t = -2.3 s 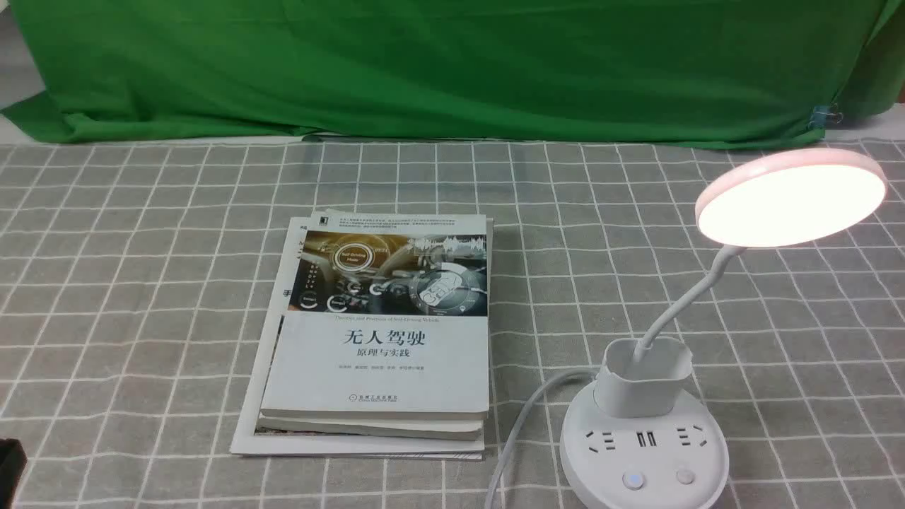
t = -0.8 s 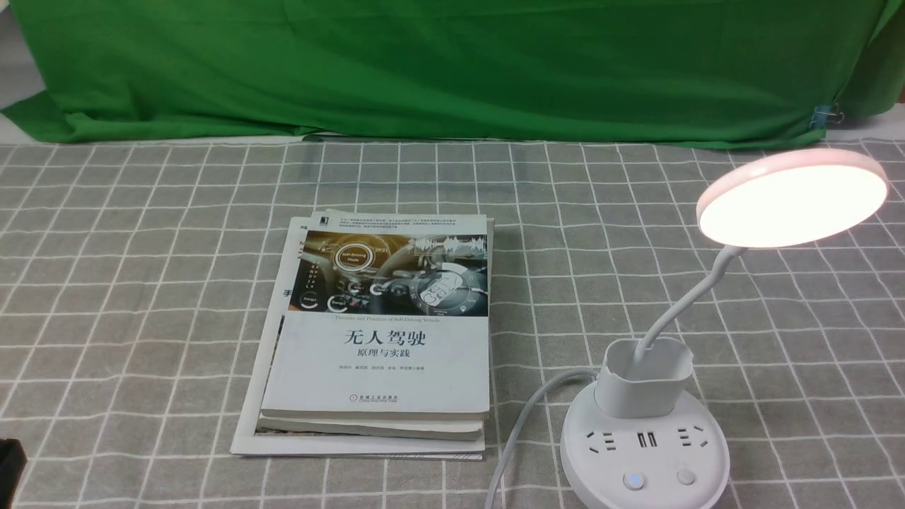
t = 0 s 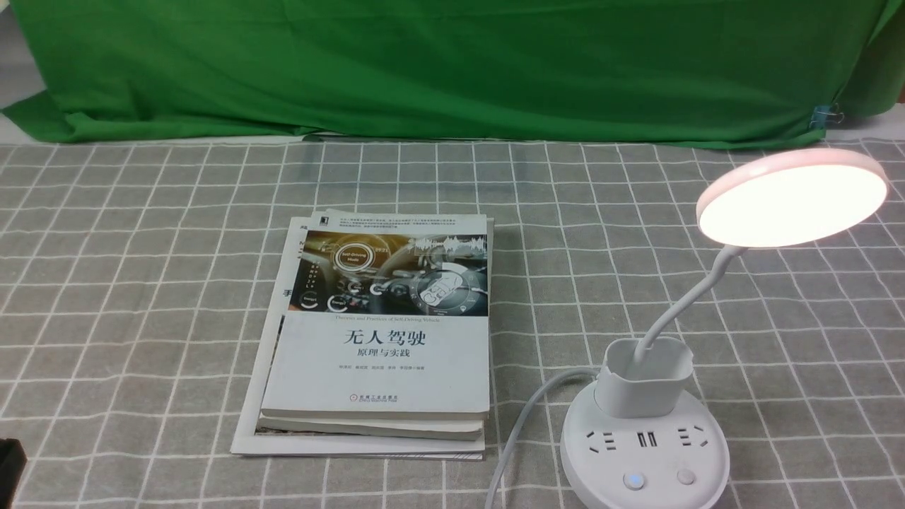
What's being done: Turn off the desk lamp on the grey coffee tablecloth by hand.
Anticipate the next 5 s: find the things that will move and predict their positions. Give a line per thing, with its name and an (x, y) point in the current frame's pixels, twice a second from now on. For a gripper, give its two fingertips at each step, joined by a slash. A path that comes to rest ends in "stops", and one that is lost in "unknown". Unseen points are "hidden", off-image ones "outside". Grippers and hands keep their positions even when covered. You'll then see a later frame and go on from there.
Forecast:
robot's right gripper: outside (817, 463)/(820, 463) (763, 478)/(766, 477) (769, 455)/(775, 453) (758, 440)/(765, 437) (751, 459)/(759, 456) (744, 445)/(751, 442) (717, 451)/(724, 449) (700, 458)/(704, 457) (665, 472)/(668, 471) (676, 449)/(680, 448)

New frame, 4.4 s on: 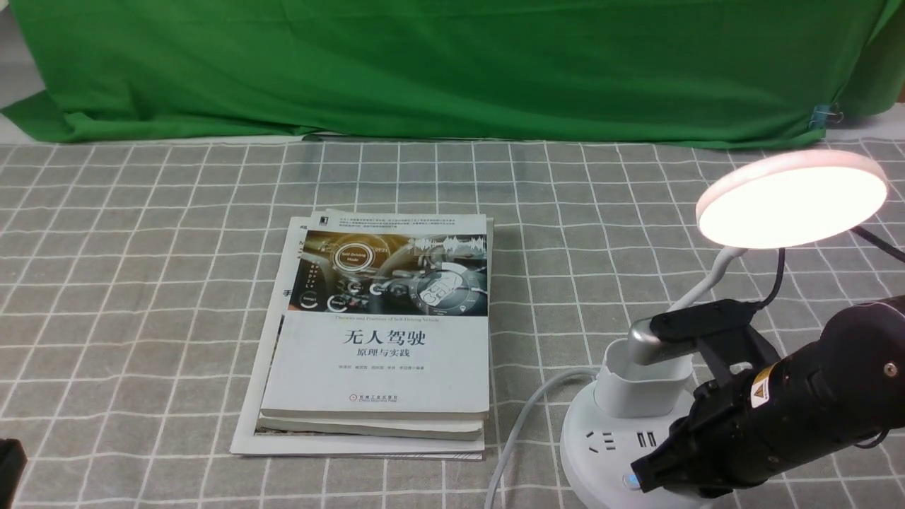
robot's right gripper: (669, 477)/(673, 475) (673, 450)/(676, 449) (672, 469)/(676, 467) (676, 383)/(678, 382) (750, 466)/(753, 465) (887, 396)/(890, 395) outside outside outside outside outside

